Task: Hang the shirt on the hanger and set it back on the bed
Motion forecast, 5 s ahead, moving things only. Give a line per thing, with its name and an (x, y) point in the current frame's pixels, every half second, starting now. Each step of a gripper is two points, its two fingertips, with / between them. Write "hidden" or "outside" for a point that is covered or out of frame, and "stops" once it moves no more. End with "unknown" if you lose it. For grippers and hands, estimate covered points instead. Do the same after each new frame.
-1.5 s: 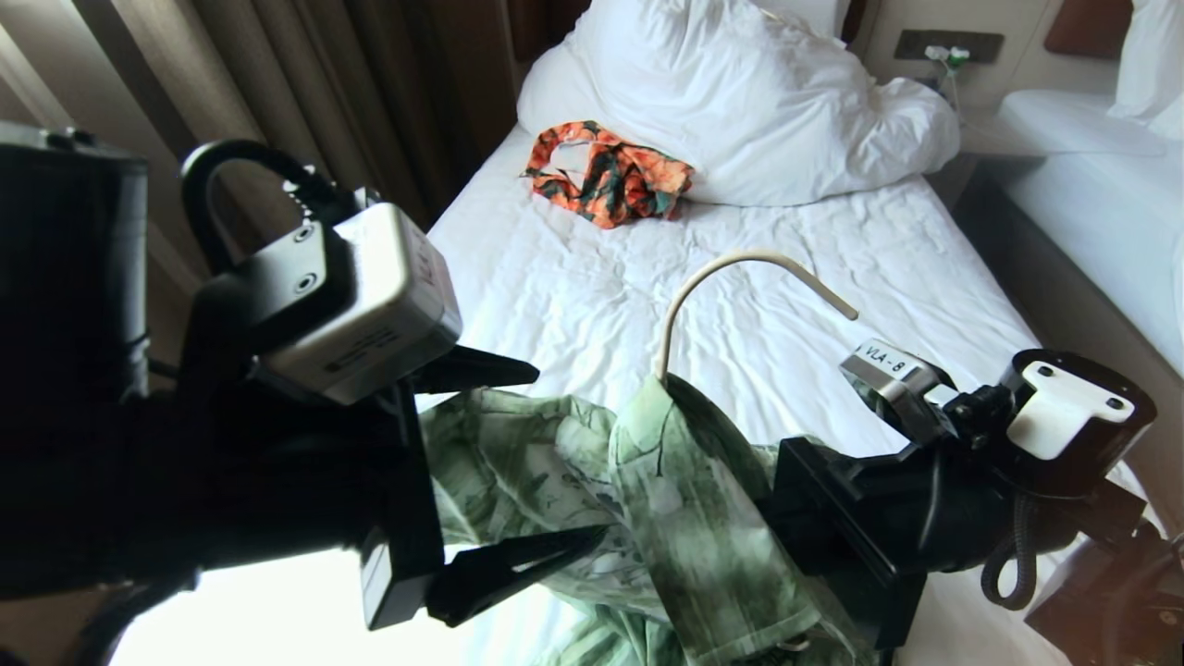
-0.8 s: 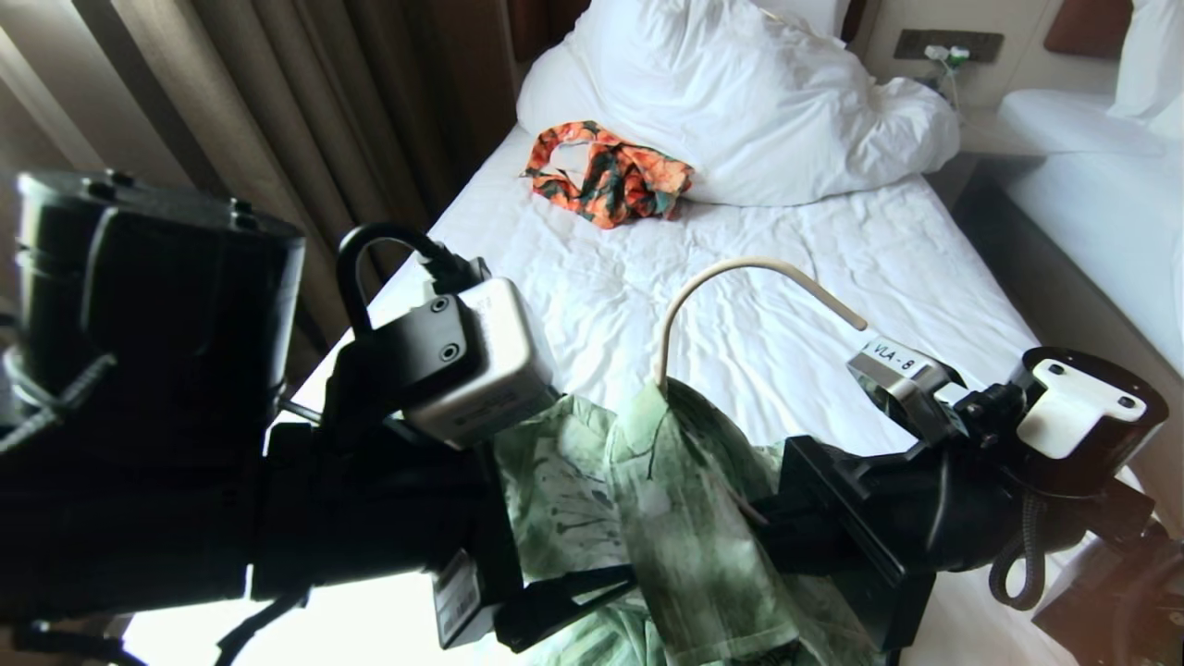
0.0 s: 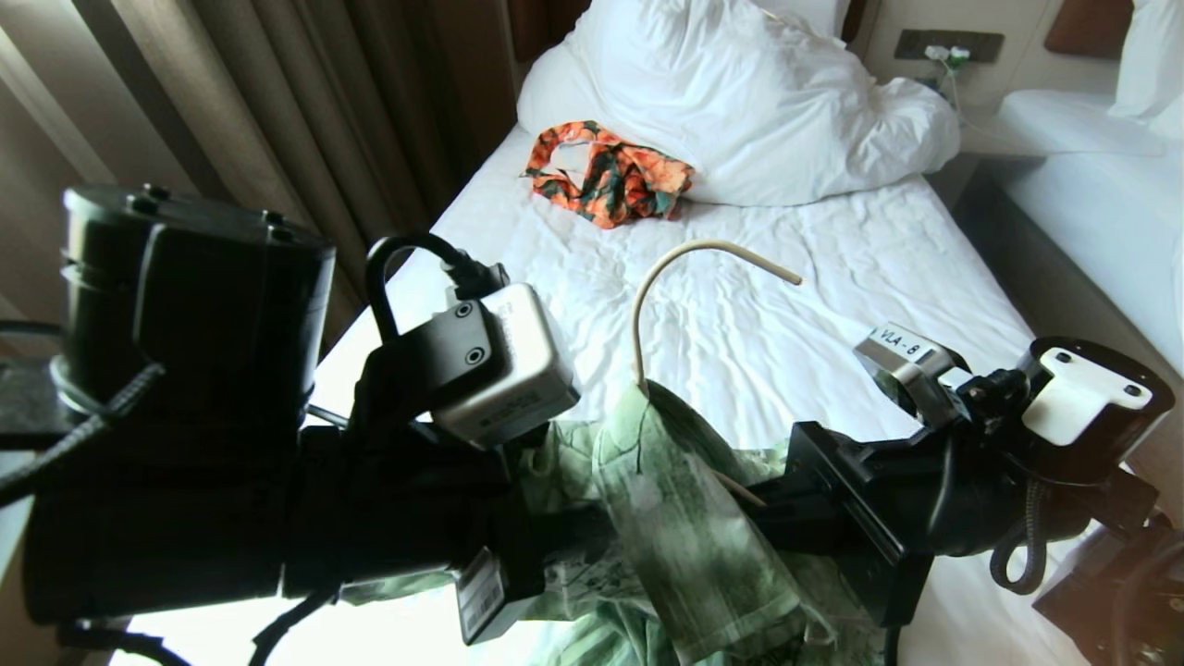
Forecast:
green floral shirt: (648, 551) (648, 553) (648, 554) (662, 546) (687, 531) (697, 495) (680, 463) (663, 437) (659, 435) (656, 424) (645, 396)
beige wire hanger: (648, 451) (654, 447) (660, 442) (668, 422) (678, 393) (672, 344) (654, 308) (639, 276) (635, 274) (632, 258) (621, 226)
robot's left gripper: (613, 463)/(636, 522) (634, 471)/(638, 481) (657, 470)/(661, 481) (664, 454)/(669, 464) (667, 445)/(674, 454) (677, 409)/(686, 419) (668, 373)/(677, 381) (649, 332)/(658, 340) (647, 334)/(656, 341) (649, 321)/(658, 328) (646, 281)/(655, 287)
robot's right gripper: (669, 527)/(667, 520) (663, 449)/(663, 443) (683, 439)/(686, 404) (759, 432)/(752, 370) (956, 254)/(921, 260) (994, 365)/(1010, 373) (1014, 448)/(1038, 422) (978, 460)/(999, 452) (879, 492)/(879, 491) (794, 518)/(823, 477) (712, 524)/(766, 462)

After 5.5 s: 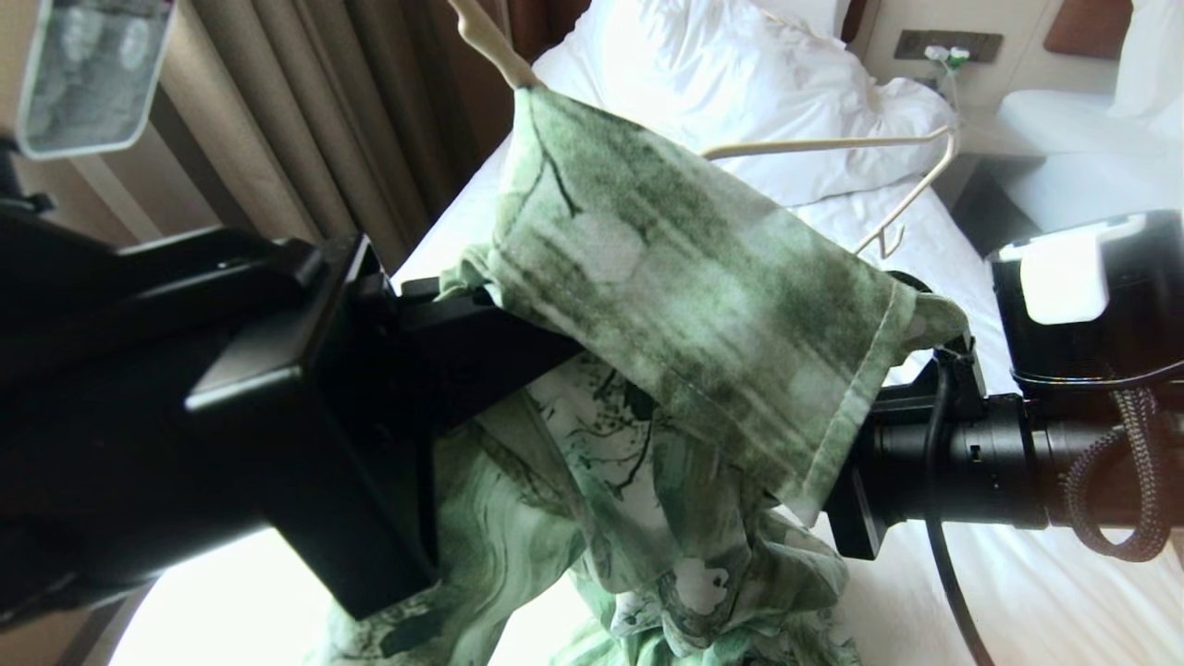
green floral shirt: (644, 394) (651, 419) (643, 427) (656, 436) (687, 455) (712, 473) (709, 479) (703, 481) (712, 474) (731, 445) (740, 407)
beige wire hanger: (614, 218) (618, 259) (620, 270) (633, 289) (653, 340) (662, 397) (638, 418) (624, 417) (629, 401) (652, 362) (673, 312)
robot's left gripper: (645, 279)/(654, 285) (640, 303)/(648, 310) (630, 287)/(639, 292) (644, 301)/(652, 304) (683, 376)/(693, 382) (682, 445)/(691, 453) (659, 449)/(668, 457) (638, 428)/(646, 435) (646, 417)/(654, 423) (670, 386)/(678, 392) (695, 351)/(704, 355)
robot's right gripper: (702, 478)/(721, 460) (769, 424)/(771, 424) (839, 368)/(840, 367) (878, 328)/(879, 328) (886, 316)/(887, 316) (894, 315)/(895, 315) (914, 314)/(914, 314) (914, 330)/(915, 330) (923, 347)/(924, 347) (933, 315)/(933, 315) (897, 212)/(897, 212)

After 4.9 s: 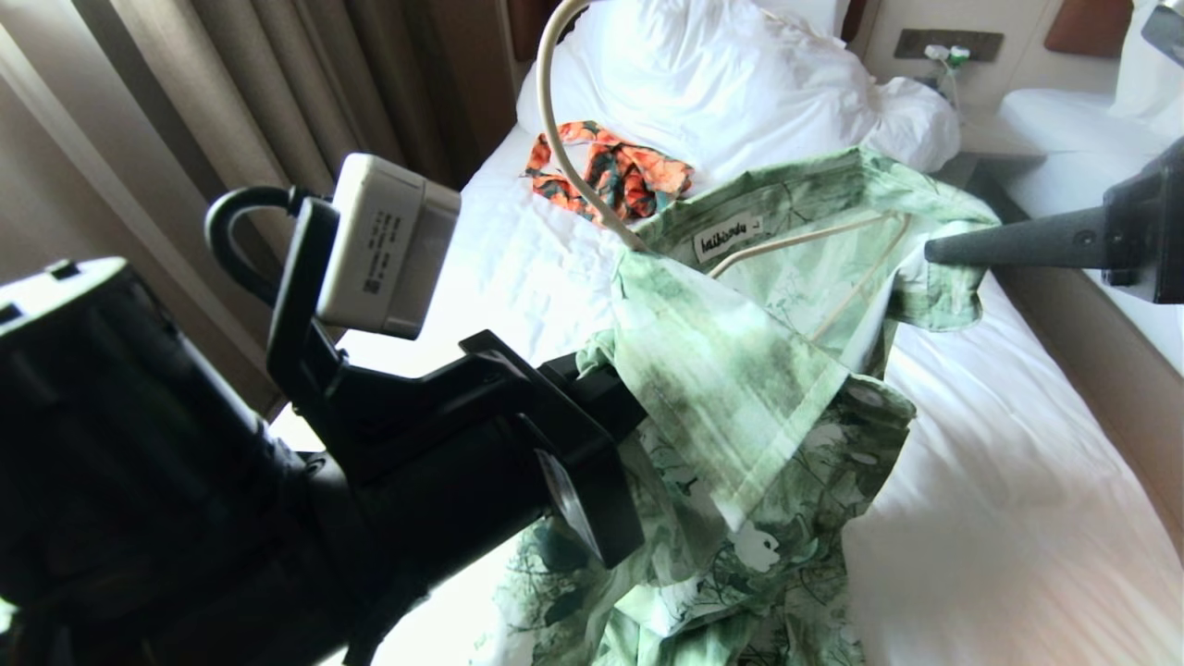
green floral shirt: (740, 411) (740, 399) (744, 398) (733, 373) (721, 356) (705, 352) (688, 352) (682, 362) (688, 379) (696, 389) (699, 400)
beige wire hanger: (673, 314) (673, 306) (670, 278) (655, 257) (642, 241) (638, 241) (638, 247) (650, 267) (662, 289) (670, 296) (675, 300)
robot's left gripper: (691, 341)/(700, 346) (697, 343)/(706, 348) (681, 304)/(691, 308) (662, 279)/(672, 283) (652, 267)/(661, 270) (636, 241)/(645, 244) (648, 250)/(657, 252) (666, 272)/(676, 275) (679, 292)/(688, 295) (686, 299)/(696, 303) (692, 306)/(702, 309)
robot's right gripper: (911, 247)/(911, 247) (848, 198)/(848, 198) (861, 334)/(860, 332) (941, 539)/(938, 535) (984, 563)/(963, 537) outside/(977, 493) outside/(1020, 229) (955, 66)/(953, 66) (787, 36)/(789, 34) (605, 123)/(647, 71) (449, 157)/(598, 23)

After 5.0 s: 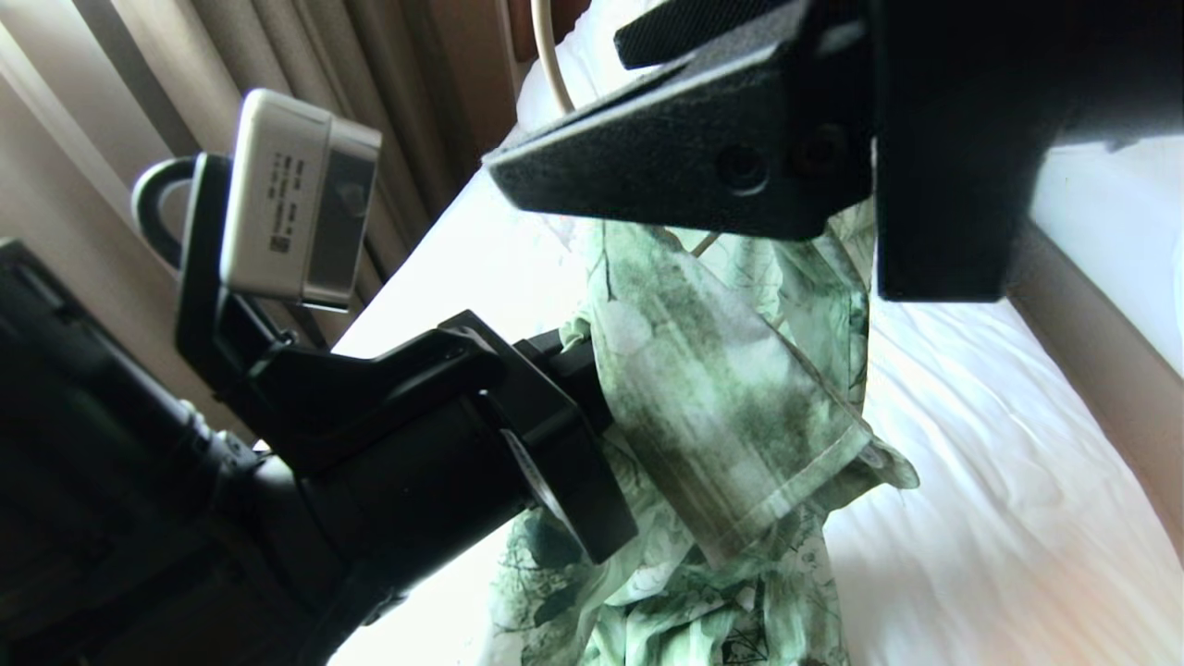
green floral shirt: (699, 400) (699, 399) (699, 394) (703, 385) (693, 390) (690, 395) (695, 404) (701, 411) (716, 411) (745, 411) (770, 411)
beige wire hanger: (675, 300) (672, 296) (672, 292) (687, 282) (693, 281) (699, 261) (714, 247) (740, 244) (773, 233) (816, 227) (844, 239)
robot's left gripper: (692, 306)/(702, 309) (690, 303)/(700, 307) (689, 302)/(699, 306) (690, 298)/(700, 302) (689, 315)/(698, 320) (641, 296)/(702, 323) (581, 262)/(701, 309) (508, 209)/(623, 237) (417, 143)/(513, 135) (412, 135)/(463, 127) (452, 145)/(454, 145)
robot's right gripper: (449, 157)/(598, 23) (409, 145)/(548, 31) (468, 83)/(471, 80) (484, 55)/(487, 53) (527, 28)/(530, 26) outside outside outside outside outside outside

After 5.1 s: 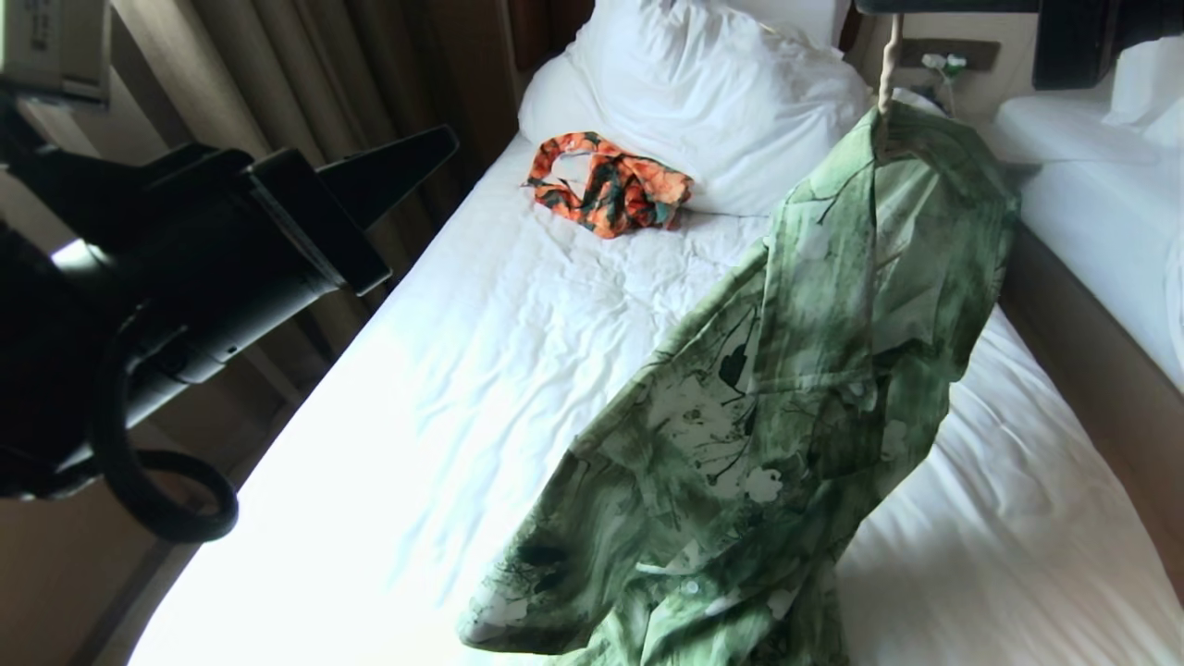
green floral shirt: (773, 411) (789, 408) (792, 393) (792, 376) (796, 356) (828, 321) (860, 286) (878, 265) stops
beige wire hanger: (847, 240) (860, 248) (868, 241) (875, 231) (883, 216) (897, 171) (912, 126) (919, 102) (912, 112) (918, 100) (920, 101)
robot's left gripper: (453, 145)/(455, 145) (452, 145)/(454, 145) (449, 145)/(450, 145) (446, 145)/(448, 145) (448, 148)/(450, 147) (467, 165)/(469, 165) (519, 222)/(521, 222) (568, 280)/(570, 281) (555, 277)/(557, 277) (510, 247)/(512, 247) (513, 241)/(514, 241)

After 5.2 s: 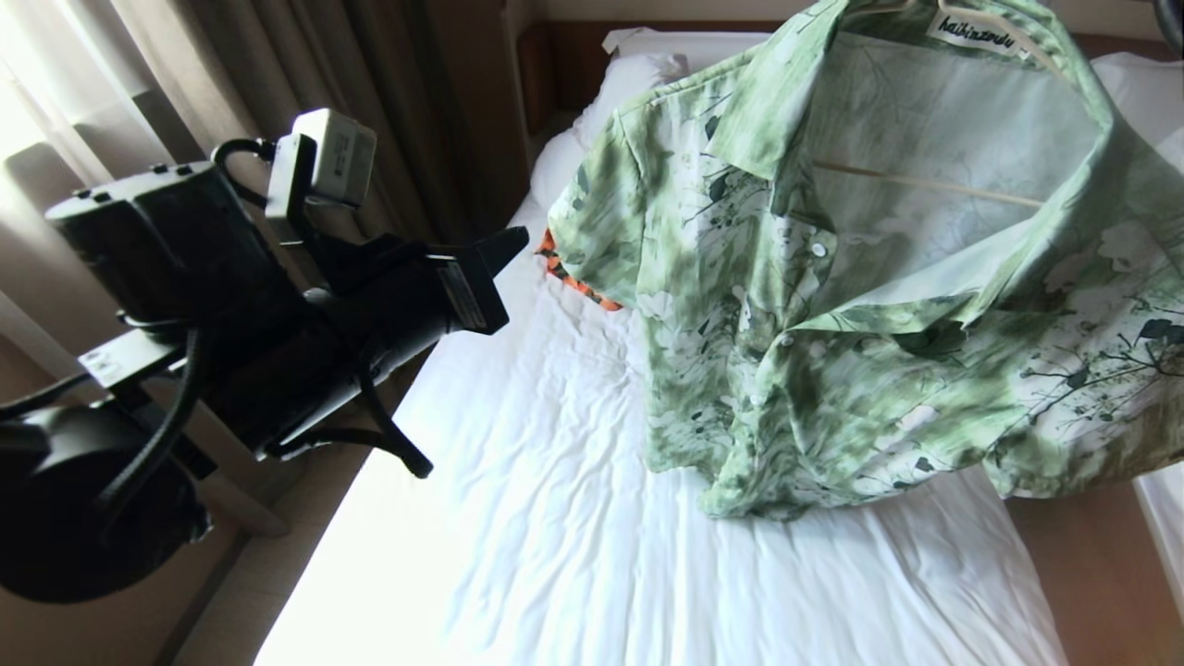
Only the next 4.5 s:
green floral shirt: (870, 263) (843, 298) (817, 334) (801, 344) (789, 358) (786, 363) (777, 363) (711, 317) (703, 314) (672, 314)
beige wire hanger: (921, 102) (862, 155) (803, 208) (775, 220) (751, 235) (744, 240) (749, 240) (741, 192) (733, 178) (716, 184)
robot's left gripper: (525, 239)/(527, 239) (605, 276)/(607, 276) (637, 322)/(657, 328) (600, 306)/(682, 327) (583, 299)/(688, 327) (606, 311)/(652, 324) (590, 283)/(592, 283) (511, 229)/(512, 229) (458, 214)/(460, 214) (426, 186)/(427, 186)
robot's right gripper: outside outside outside outside (659, 22)/(661, 21) (647, 24)/(650, 23) (689, 26)/(691, 25) (780, 2)/(782, 2) (795, 11)/(798, 10) (780, 51)/(782, 50)

